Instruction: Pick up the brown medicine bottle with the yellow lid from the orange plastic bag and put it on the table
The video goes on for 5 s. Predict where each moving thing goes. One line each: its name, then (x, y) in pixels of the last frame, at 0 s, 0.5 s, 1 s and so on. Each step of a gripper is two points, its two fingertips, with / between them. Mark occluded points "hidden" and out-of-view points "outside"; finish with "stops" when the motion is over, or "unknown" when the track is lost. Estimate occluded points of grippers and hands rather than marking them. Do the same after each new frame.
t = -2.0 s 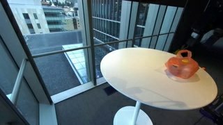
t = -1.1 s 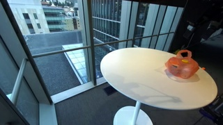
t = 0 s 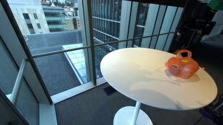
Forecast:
brown medicine bottle with yellow lid: (182, 67) (182, 67) (182, 67) (182, 67) (182, 67) (182, 67) (182, 67) (182, 67) (181, 67) (178, 64) (173, 56)
gripper: (195, 42)/(178, 41) (192, 41)/(176, 40) (195, 43)/(179, 41) (193, 49)/(178, 47) (190, 54)/(176, 53) (192, 59)/(178, 57) (193, 61)/(179, 60) (191, 62)/(178, 61) (187, 64)/(179, 63) (184, 60)/(177, 59) (179, 52)/(173, 51)

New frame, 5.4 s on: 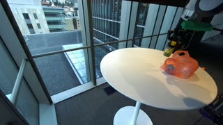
brown medicine bottle with yellow lid: (169, 49) (165, 50) (163, 56) (159, 66) (155, 72) (152, 75) (150, 75) stops
gripper: (175, 46)/(169, 45) (171, 45)/(164, 45) (168, 51)/(162, 51) (164, 61)/(158, 62) (159, 67)/(154, 68) (156, 70)/(151, 71) (157, 68)/(149, 70) (163, 63)/(152, 65) (176, 57)/(164, 60) (190, 49)/(177, 52) (203, 42)/(190, 44)

